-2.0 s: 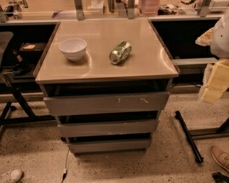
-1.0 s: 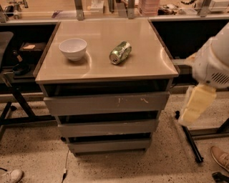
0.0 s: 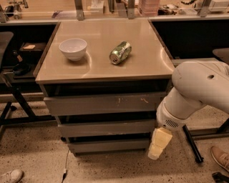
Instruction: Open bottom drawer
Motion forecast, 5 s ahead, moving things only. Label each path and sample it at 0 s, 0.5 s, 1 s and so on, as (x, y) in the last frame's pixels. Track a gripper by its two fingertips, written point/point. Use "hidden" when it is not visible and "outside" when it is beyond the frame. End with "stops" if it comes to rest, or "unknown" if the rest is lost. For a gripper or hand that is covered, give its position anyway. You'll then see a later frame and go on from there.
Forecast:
robot gripper with yellow fingers: (152, 158)/(157, 107) (145, 163)/(152, 114) (134, 170)/(143, 127) (130, 174)/(140, 133) (130, 176)/(139, 136) (130, 176)/(139, 138) (130, 174)/(139, 139) (129, 173)/(139, 138) (127, 169)/(138, 135) (128, 166)/(138, 134) (128, 164)/(139, 133)

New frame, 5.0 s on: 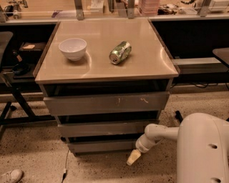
gray drawer: (109, 132) (109, 132) (109, 132) (109, 132) (109, 132) (109, 132) (109, 132) (109, 133) (109, 137) (109, 139) (110, 141)
robot gripper with yellow fingers: (128, 164)/(139, 133) (128, 165)/(139, 134) (127, 162)/(139, 133) (127, 159)/(140, 131) (127, 157)/(140, 129) (127, 157)/(140, 129) (127, 157)/(140, 129) (128, 160)/(140, 132) (129, 164)/(141, 135) (131, 167)/(142, 138) (133, 171)/(144, 141)

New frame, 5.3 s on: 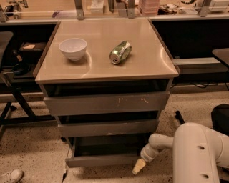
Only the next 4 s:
gray drawer: (110, 143) (110, 147) (110, 148) (110, 149) (110, 149) (111, 155) (111, 160) stops
robot gripper with yellow fingers: (134, 173)/(145, 143) (137, 179)/(147, 148) (137, 180)/(147, 149) (134, 180)/(144, 148) (134, 182)/(142, 151) (139, 182)/(146, 158) (145, 182)/(152, 165) (148, 182)/(156, 166) (152, 182)/(161, 167)

